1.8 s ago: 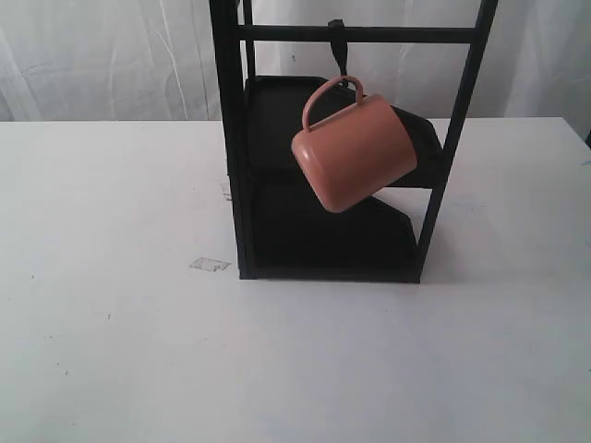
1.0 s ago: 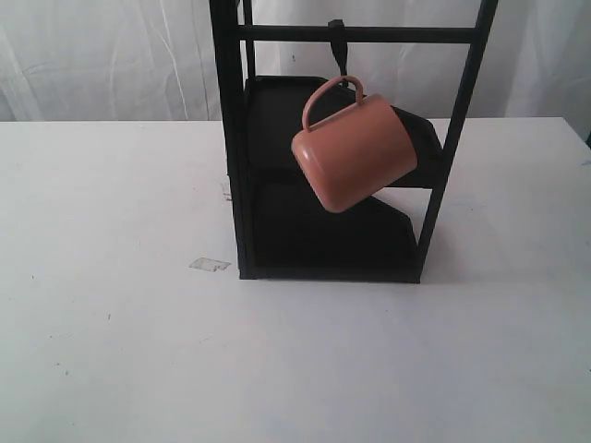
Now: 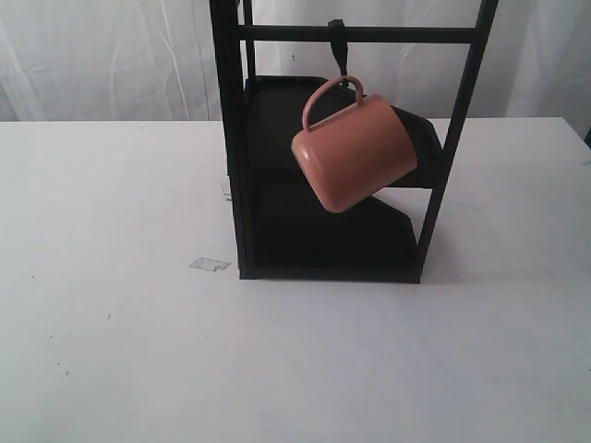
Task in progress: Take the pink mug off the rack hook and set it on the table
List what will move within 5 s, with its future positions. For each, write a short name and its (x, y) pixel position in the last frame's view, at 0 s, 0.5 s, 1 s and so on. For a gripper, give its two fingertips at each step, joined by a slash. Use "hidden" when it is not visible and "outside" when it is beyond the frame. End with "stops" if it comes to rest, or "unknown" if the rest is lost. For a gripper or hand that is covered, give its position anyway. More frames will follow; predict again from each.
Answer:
pink mug: (353, 150) (353, 150) (353, 150) (353, 150) (353, 150) (353, 150) (353, 150) (349, 152) (344, 153) stops
robot's right gripper: outside (589, 237)/(589, 237) (421, 190)/(421, 190) (409, 139)/(432, 134) (389, 151)/(417, 142) (384, 137)/(419, 128) (368, 151)/(401, 133) (353, 160)/(383, 147) (339, 172)/(362, 159) (335, 173)/(349, 164) (338, 170)/(341, 168)

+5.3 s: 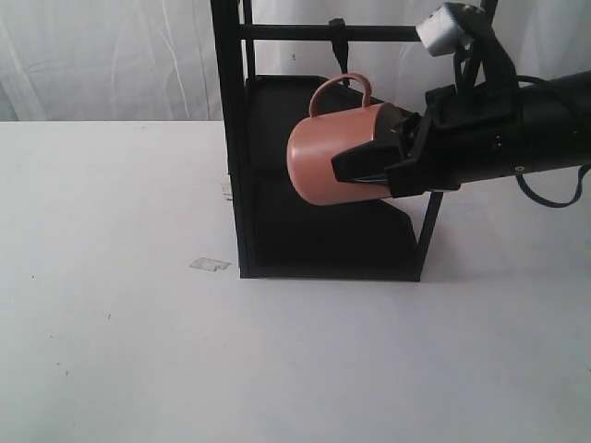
pink mug: (342, 151) (343, 150) (327, 126) (292, 189) (306, 227) (314, 263) (298, 295) (294, 310) (298, 326) (298, 336) (296, 333)
robot's right gripper: (338, 169)/(341, 167) (336, 168)/(339, 166) (318, 150)/(321, 148) (279, 215)/(281, 210) (321, 276)/(323, 272) (281, 268)/(285, 264) (261, 326)/(265, 319) (281, 350)/(284, 344) (270, 355)/(273, 350) (278, 368)/(281, 363) (272, 360)/(276, 356)

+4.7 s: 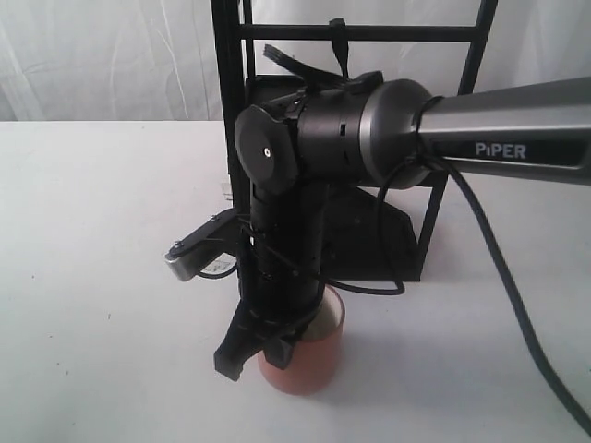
robot's right gripper: (280, 367)/(284, 363) (271, 360)/(274, 356) (271, 376)/(283, 360) (277, 355)/(291, 334) (302, 280)/(317, 257) (443, 251)/(444, 250) outside outside outside outside outside

